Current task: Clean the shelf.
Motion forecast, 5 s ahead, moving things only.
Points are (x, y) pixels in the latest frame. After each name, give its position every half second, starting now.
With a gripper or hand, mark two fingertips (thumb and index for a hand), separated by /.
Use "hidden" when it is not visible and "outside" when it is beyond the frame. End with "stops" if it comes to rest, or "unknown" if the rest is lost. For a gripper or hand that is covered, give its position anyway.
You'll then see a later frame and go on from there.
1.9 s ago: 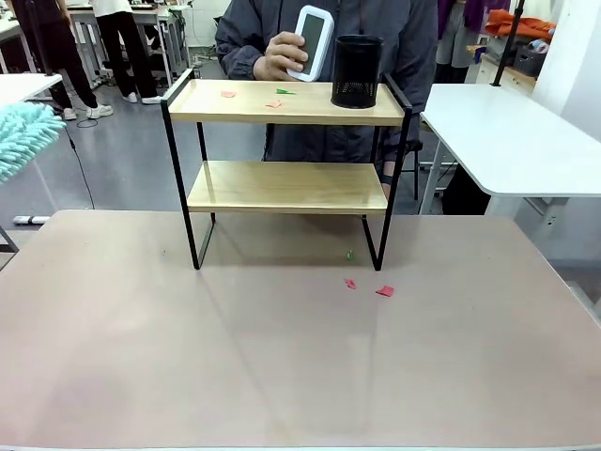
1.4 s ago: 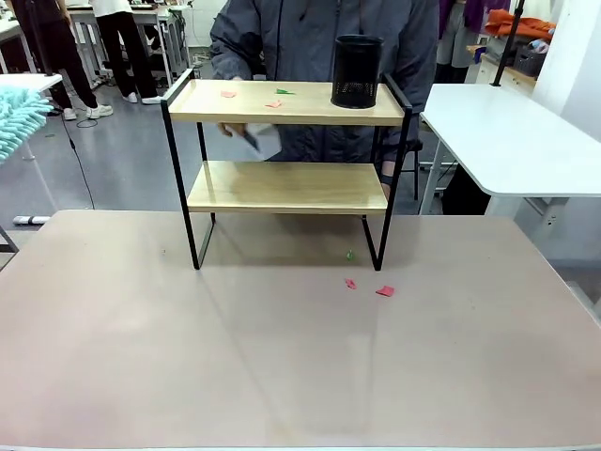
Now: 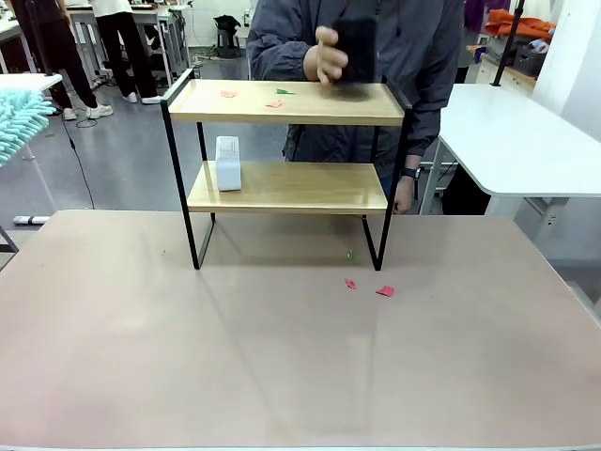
turquoise microfiber duster: (17, 123) (18, 105) (20, 86) (23, 63) (30, 33) (85, 24) (154, 51) (189, 78) (207, 93) (213, 114) (192, 148)
black mesh pen holder: (354, 52) (335, 37) (316, 22) (308, 12) (318, 10) (337, 7) (354, 6) (362, 7) (365, 8) stops
pink paper scrap: (228, 94) (228, 94) (228, 94) (228, 94) (228, 94) (228, 94) (228, 94) (231, 95) (254, 105) (275, 145) (282, 193)
pink paper scrap: (274, 104) (274, 104) (274, 104) (274, 104) (274, 104) (274, 104) (274, 104) (274, 104) (277, 106) (286, 157) (294, 248)
green paper scrap: (285, 91) (285, 91) (285, 91) (285, 91) (285, 91) (285, 91) (285, 91) (285, 91) (290, 93) (308, 115) (322, 194)
hand on the left: (331, 34)/(337, 39) (317, 22)/(324, 25) (303, 10)/(312, 11) (299, 2)/(308, 2) (308, 1)/(317, 1) (325, 0)/(338, 0) (341, 0)/(358, 0) (348, 0)/(365, 0) (353, 0)/(368, 0) stops
hand on the right: (393, 207)/(395, 214) (384, 197)/(385, 206) (375, 186)/(374, 198) (371, 183)/(369, 195) (374, 190)/(372, 201) (381, 198)/(381, 208) (389, 205)/(391, 213) (392, 207)/(394, 214) stops
robot's left gripper: outside outside outside outside outside (71, 44)/(70, 53) (167, 78)/(163, 85) (190, 111)/(186, 116) (204, 134)/(199, 139) (181, 151)/(178, 156) (90, 175)/(90, 181)

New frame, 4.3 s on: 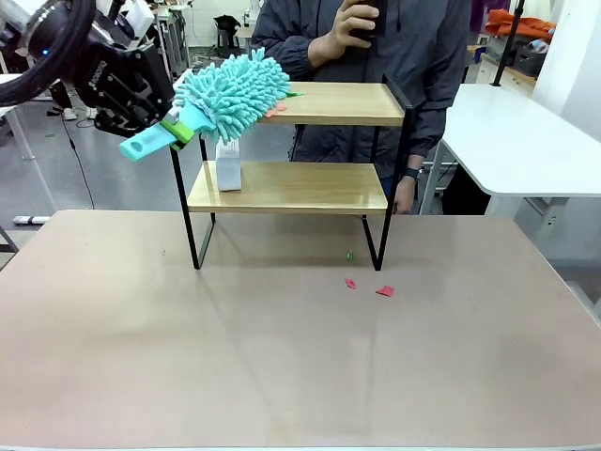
turquoise microfiber duster: (218, 102) (205, 132) (174, 172) (121, 133) (68, 95) (15, 56) (24, 127) (30, 169) (30, 156) (38, 101) (72, 70)
black mesh pen holder: (367, 8) (369, 9) (369, 9) (368, 10) (368, 11) (367, 11) (357, 17) (347, 35) (335, 66) (315, 69) (315, 69)
pink paper scrap: (270, 113) (282, 193) hidden hidden hidden (283, 193) stops
pink paper scrap: (280, 107) (295, 231) (294, 272) stops
green paper scrap: (294, 94) (329, 146) (312, 266) stops
hand on the left: (355, 0)/(370, 0) (357, 0)/(371, 0) (357, 0)/(371, 0) (356, 0)/(370, 0) (356, 0)/(370, 0) (355, 0)/(369, 0) (343, 2)/(352, 4) (345, 23)/(336, 21) (359, 63)/(316, 49) (341, 79)/(291, 68) (329, 148)/(316, 166)
robot's left gripper: (195, 143)/(190, 148) (140, 167)/(138, 173) (57, 178)/(58, 184) (25, 162)/(28, 168) outside outside outside outside outside outside outside

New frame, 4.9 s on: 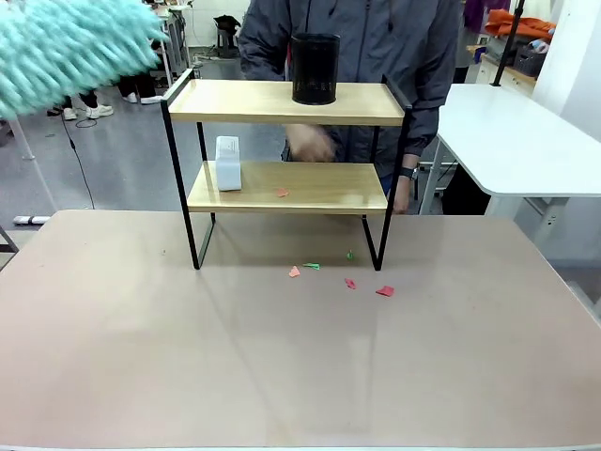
turquoise microfiber duster: (64, 52) (106, 142) (152, 221) (203, 285) (224, 299) (219, 279) (224, 282) (226, 282) (227, 279) (241, 273) (258, 266)
hand on the left: (329, 148)/(316, 166) outside outside (285, 165)/(280, 179) stops
robot's left gripper: outside outside outside (40, 275)/(47, 279) (48, 285)/(57, 289) (46, 264)/(56, 267) (46, 267)/(56, 271) (49, 260)/(58, 264) (49, 255)/(58, 260) (27, 235)/(73, 261) (33, 194)/(79, 225)
robot's right gripper: outside (579, 220)/outside (552, 226)/(599, 175) (406, 253)/(418, 220) (353, 296)/(360, 269) (339, 318)/(344, 296) (332, 321)/(334, 308) (328, 325)/(329, 319) (328, 329)/(329, 325) (329, 331)/(329, 327) (347, 313)/(348, 308)

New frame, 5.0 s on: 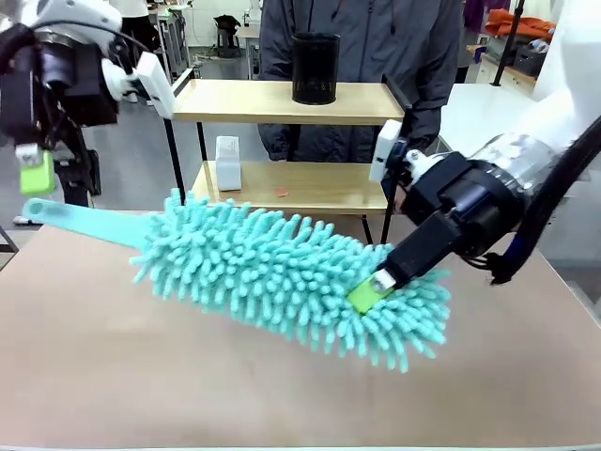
turquoise microfiber duster: (258, 266) (406, 158) (535, 52) (575, 61) (554, 164) (548, 186) (545, 184) (542, 179) (524, 118) (438, 61) (387, 26)
hand on the right: (394, 207)/(397, 215) outside (394, 207)/(397, 215) (395, 205)/(398, 213) (419, 155)/(428, 176) (480, 146)/(512, 134) (474, 134)/(498, 133) (472, 129)/(498, 130) (449, 120)/(464, 118) (397, 80)/(404, 90) (366, 56)/(368, 73)
robot's left gripper: (33, 194)/(79, 225) outside outside outside outside outside outside outside outside outside (4, 99)/(43, 152)
robot's right gripper: (347, 313)/(348, 308) (527, 217)/(540, 208) outside outside (598, 211)/outside (582, 221)/(587, 213) (576, 223)/(583, 211) (573, 228)/(591, 200) (594, 208)/outside (574, 192)/outside (495, 199)/(529, 123)

